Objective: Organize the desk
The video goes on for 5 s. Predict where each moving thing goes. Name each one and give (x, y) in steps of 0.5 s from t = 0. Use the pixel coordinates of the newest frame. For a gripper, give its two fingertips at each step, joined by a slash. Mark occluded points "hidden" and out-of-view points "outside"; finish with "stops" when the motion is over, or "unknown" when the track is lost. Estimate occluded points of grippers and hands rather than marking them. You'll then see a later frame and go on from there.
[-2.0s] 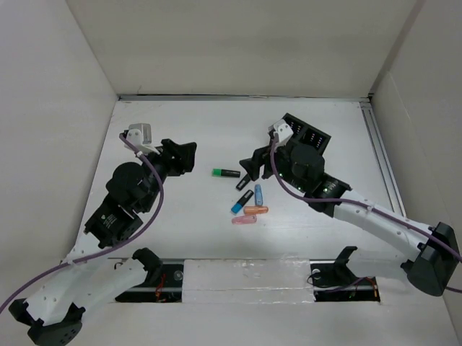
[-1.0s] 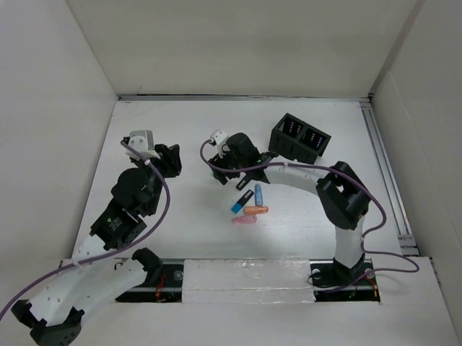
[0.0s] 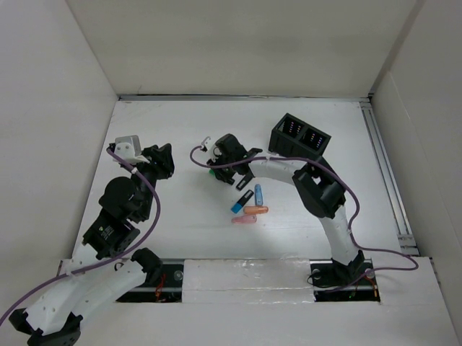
green-capped black highlighter: (223, 174) (250, 122) (317, 116) hidden hidden (315, 149) stops
pink-capped black highlighter: (247, 179) (247, 179) (247, 179) (247, 179) (247, 179) (247, 179) (246, 179) (244, 178) (240, 179) (288, 134) (311, 122)
robot's left gripper: (157, 145)/(169, 143) (161, 144)/(173, 143) (165, 144)/(176, 143) stops
robot's right gripper: (218, 177)/(222, 172) (246, 122)/(251, 120) (315, 114)/(321, 116) (315, 125)/(320, 127) (308, 124)/(322, 128) (279, 135)/(279, 135) (241, 175)/(257, 173) (235, 170)/(246, 169) (236, 174)/(242, 172) (282, 117)/(287, 118) (314, 119)/(320, 121)

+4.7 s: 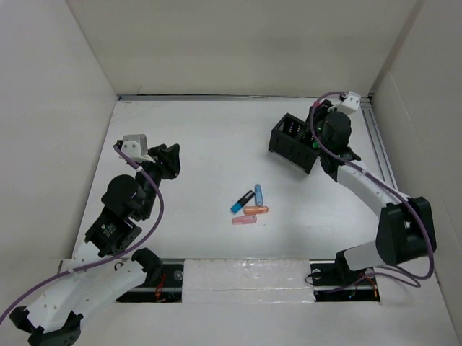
pink-capped black highlighter: (312, 115) (311, 128) (309, 141) (308, 149) stops
blue-capped black highlighter: (243, 201) (243, 201) (243, 201) (243, 201) (242, 201) (242, 201) (239, 200) (235, 201) (230, 201) stops
robot's right gripper: (313, 107)/(319, 109) (318, 118)/(323, 120) (310, 121)/(313, 123) (237, 188)/(252, 183) (234, 199)/(247, 195) (241, 203)/(255, 200) (232, 192)/(240, 190) (227, 187)/(231, 186) (243, 154)/(243, 154) (237, 171)/(243, 170) (231, 204)/(242, 201)

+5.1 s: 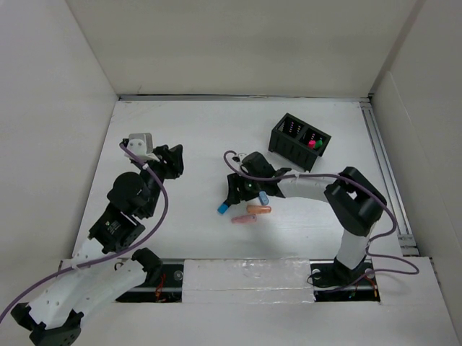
blue-capped black highlighter: (229, 202) (227, 201) (228, 200) (240, 172) (295, 136) (320, 126) hidden hidden hidden hidden hidden
translucent blue tube: (261, 194) (261, 194) (261, 194) (261, 194) (261, 194) (261, 194) (261, 194) (261, 194) (261, 194) (263, 185) (274, 127)
robot's left gripper: (168, 145)/(181, 145) (161, 145)/(174, 144) (125, 154)/(137, 148) (129, 153)/(141, 147) (135, 151)/(148, 147) (138, 151)/(151, 146) (142, 150)/(154, 146) (141, 150)/(154, 146) (145, 149)/(158, 146) stops
robot's right gripper: (227, 202)/(238, 199) (222, 194)/(231, 190) (221, 192)/(226, 189) (228, 175)/(233, 173) (311, 109)/(316, 111) (329, 110)/(335, 112) (313, 121)/(321, 123) (279, 146)/(279, 146) (257, 194)/(270, 190) (259, 187)/(263, 185) (271, 108)/(275, 108)

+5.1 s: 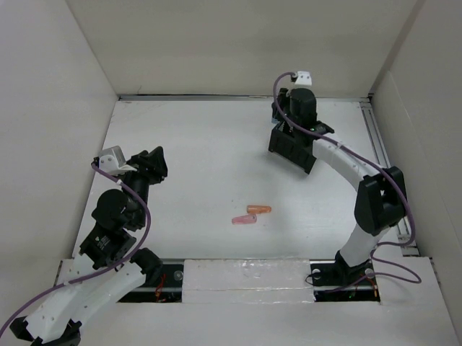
translucent blue tube: (276, 114) (289, 125) hidden hidden hidden hidden hidden hidden hidden hidden hidden
translucent orange tube: (259, 209) (259, 209) (259, 209) (259, 209) (259, 209) (257, 206) (255, 204) (259, 149) (287, 117) (293, 124) hidden
robot's right gripper: (274, 104)/(279, 105) (290, 110)/(295, 111) (293, 113)/(297, 114) (261, 203)/(275, 197) (266, 216)/(283, 210) (252, 206)/(266, 199) (248, 199)/(253, 196) (248, 158)/(254, 157) (295, 94)/(300, 95) (291, 112)/(296, 113) (287, 109)/(287, 109)

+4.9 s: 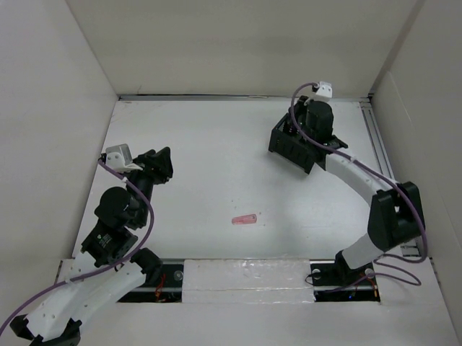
translucent pink tube: (244, 219) (244, 219) (244, 218) (244, 216) (247, 206) (273, 141) (289, 121) (295, 121) hidden hidden hidden
robot's left gripper: (154, 149)/(167, 147) (154, 149)/(167, 147) (154, 149)/(167, 147) (155, 149)/(169, 146) (156, 149)/(170, 146) (167, 147)/(184, 146) (172, 148)/(190, 148) (172, 148)/(191, 148) (172, 148)/(191, 148) (163, 148)/(184, 147) (168, 147)/(189, 147)
robot's right gripper: (288, 108)/(291, 109) (254, 211)/(267, 204) (247, 223)/(262, 211) (240, 217)/(250, 207) (242, 210)/(246, 208) (269, 133)/(274, 133) (292, 111)/(297, 112) (292, 110)/(300, 112) (259, 130)/(259, 130) (234, 201)/(240, 195) (239, 212)/(245, 207)

